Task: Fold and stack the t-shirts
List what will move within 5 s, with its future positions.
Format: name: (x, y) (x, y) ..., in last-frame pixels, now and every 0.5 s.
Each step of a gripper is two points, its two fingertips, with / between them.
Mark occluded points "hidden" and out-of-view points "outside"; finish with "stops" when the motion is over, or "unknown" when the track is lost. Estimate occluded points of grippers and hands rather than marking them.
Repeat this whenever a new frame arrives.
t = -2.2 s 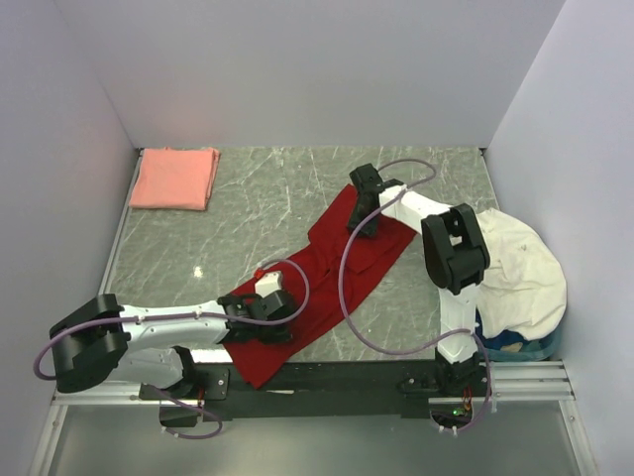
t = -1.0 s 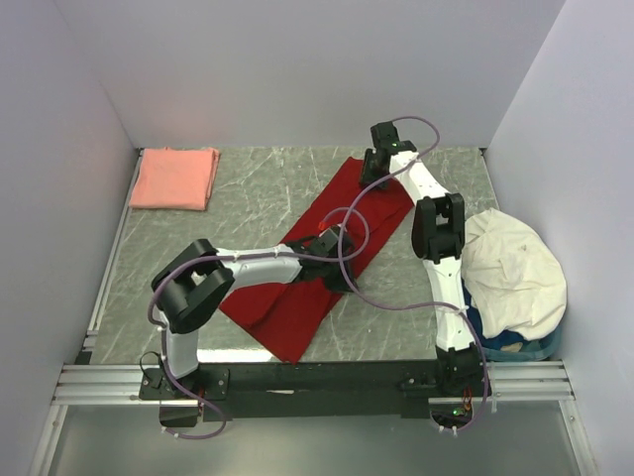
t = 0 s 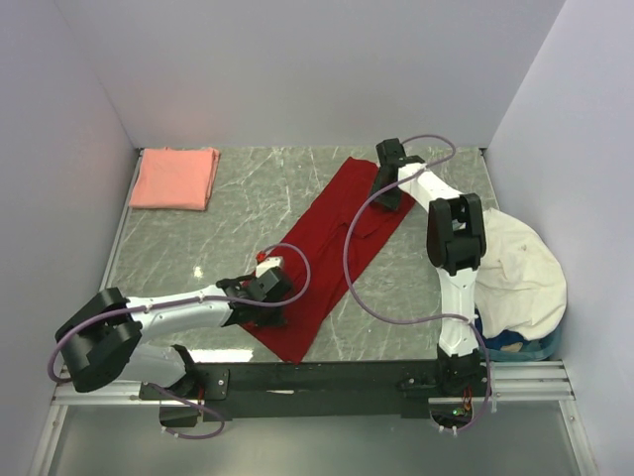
dark red t-shirt: (322, 257) (334, 260) (344, 262) stops
robot's left gripper: (281, 321)/(281, 321) (309, 331)/(309, 331) (343, 338)/(343, 338) (347, 338)/(350, 338) (314, 319)/(322, 319) (282, 329)/(292, 328) (284, 343)/(294, 343) (290, 345)/(290, 345) (286, 349)/(286, 349) (275, 342)/(287, 342) (309, 334)/(324, 338)
robot's right gripper: (374, 206)/(384, 210) (373, 196)/(383, 199) (368, 190)/(379, 192) (367, 183)/(381, 187) (375, 178)/(391, 185) (363, 308)/(375, 311) (369, 347)/(379, 346) (366, 342)/(380, 342) (368, 348)/(379, 348) (355, 350)/(365, 349) (371, 328)/(381, 329)

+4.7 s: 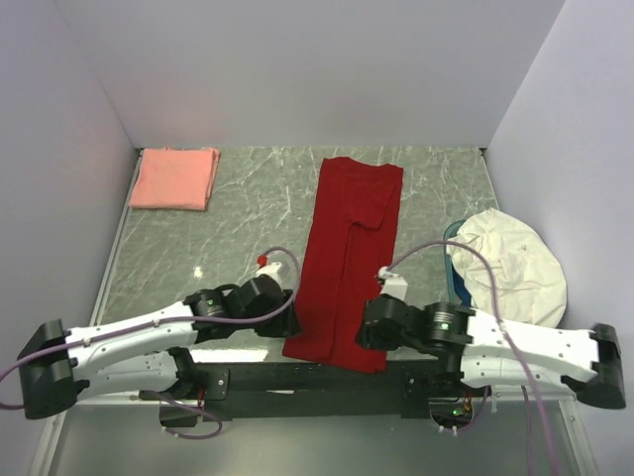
robot's left gripper: (287, 330)/(301, 331) (316, 338)/(330, 343) (323, 346)/(324, 347) (306, 331)/(306, 331) (290, 333)/(290, 333) stops
robot's right gripper: (357, 338)/(367, 338) (374, 332)/(384, 334) (369, 337)/(379, 338) (350, 341)/(359, 341) (327, 350)/(338, 348) (324, 357)/(335, 355) (326, 357)/(332, 356) (327, 356)/(329, 356) (321, 357)/(332, 355) (328, 356)/(329, 356) (326, 353)/(326, 353)

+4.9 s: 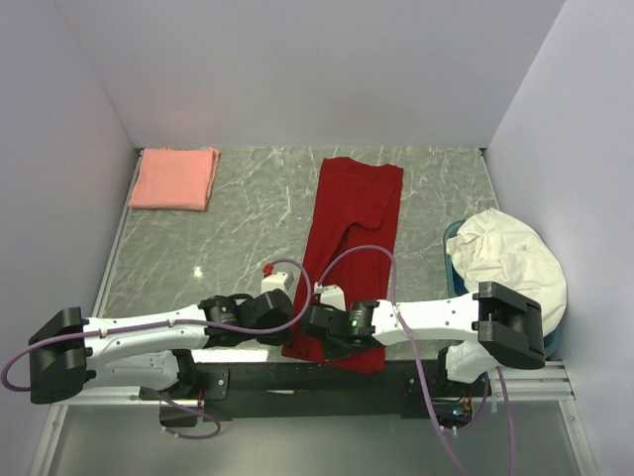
robot's left gripper: (290, 335)/(290, 335) (290, 335)/(290, 335) (289, 336)/(289, 336) (290, 336)/(290, 336) (290, 336)/(290, 336) (299, 328)/(299, 328) (299, 329)/(299, 329) (301, 331)/(301, 331) (310, 335)/(310, 335) (329, 353)/(330, 354) (323, 339)/(342, 349)
robot's right gripper: (328, 354)/(328, 354) (320, 352)/(320, 352) (321, 353)/(321, 353) (318, 352)/(318, 352) (309, 358)/(316, 355) (329, 347)/(329, 347) (317, 352)/(317, 352) (316, 358)/(316, 358) (329, 344)/(329, 344) (371, 340)/(371, 340) (380, 324)/(380, 324)

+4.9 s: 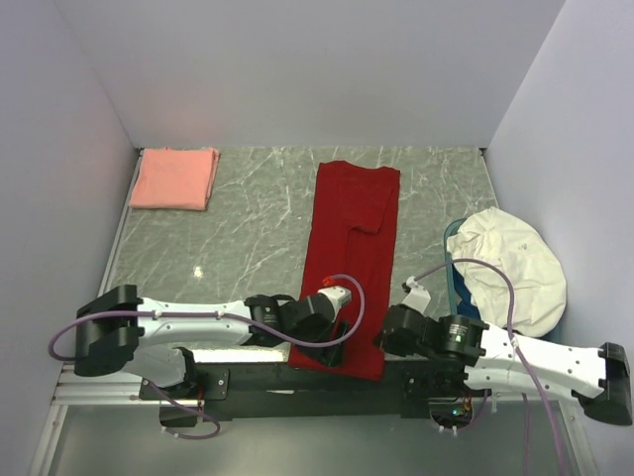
dark red t-shirt: (348, 269) (348, 269) (348, 269) (348, 269) (348, 269) (342, 263) (329, 250) (323, 244) stops
robot's left gripper: (323, 350)/(342, 362) (296, 293)/(316, 291) (301, 199)/(317, 193) (306, 191)/(320, 187) (318, 187)/(323, 185) (316, 185)/(316, 185) (279, 173)/(280, 172) (263, 178)/(272, 170) (289, 272)/(301, 267) (279, 315)/(290, 312) (283, 333)/(292, 330)
robot's right gripper: (375, 341)/(375, 341) (375, 230)/(386, 237) (393, 209)/(404, 218) (389, 204)/(399, 213) (388, 197)/(396, 205) (378, 187)/(387, 194) (374, 178)/(385, 185) (375, 208)/(386, 215) (368, 284)/(379, 288) (375, 327)/(386, 329) (375, 332)/(384, 335)

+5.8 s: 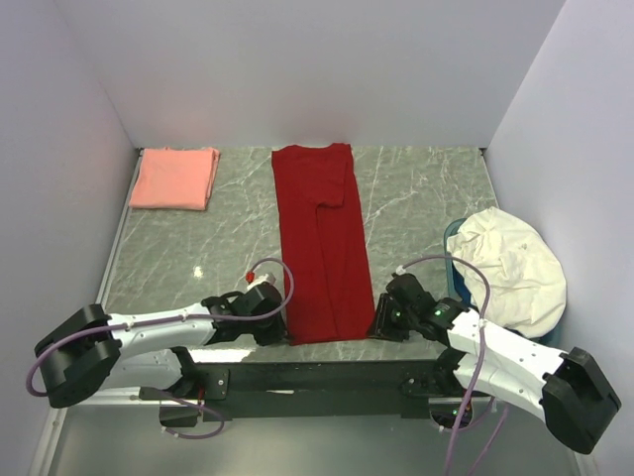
dark red t-shirt: (323, 244) (319, 252) (319, 250) (319, 227) (319, 221) (319, 216) (319, 215) stops
robot's left gripper: (291, 339)/(291, 339) (279, 344)/(279, 344) (283, 329)/(283, 329) (288, 260)/(288, 260) (290, 226)/(290, 226) (284, 222)/(284, 222) (282, 216)/(284, 214) (272, 205)/(276, 202) (303, 215)/(303, 215) (295, 212)/(295, 212) (293, 212)/(293, 212)
robot's right gripper: (368, 334)/(374, 336) (362, 349)/(362, 349) (355, 329)/(355, 329) (357, 267)/(357, 267) (352, 239)/(352, 239) (352, 225)/(352, 225) (352, 221)/(352, 221) (353, 213)/(362, 218) (318, 215)/(325, 217) (331, 215)/(337, 218) (348, 208)/(353, 211)

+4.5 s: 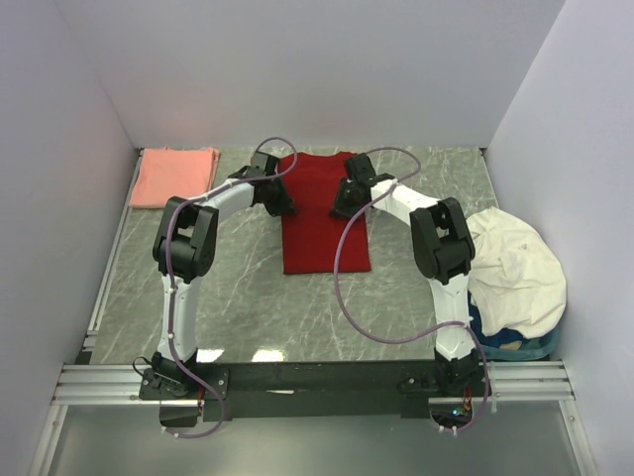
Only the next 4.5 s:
robot's left gripper: (295, 212)/(295, 212) (293, 212)/(293, 212) (292, 211)/(292, 211) (291, 194)/(293, 193) (300, 255)/(302, 254) (297, 262)/(299, 261) (286, 265)/(289, 263) (284, 272)/(289, 268) (288, 271)/(289, 271) (283, 278)/(283, 278)
robot's right gripper: (331, 215)/(337, 218) (348, 208)/(353, 211) (355, 210)/(360, 213) (364, 197)/(374, 203) (353, 250)/(359, 253) (360, 263)/(365, 265) (368, 268)/(374, 270) (366, 266)/(373, 269) (367, 269)/(367, 269) (369, 278)/(369, 278)

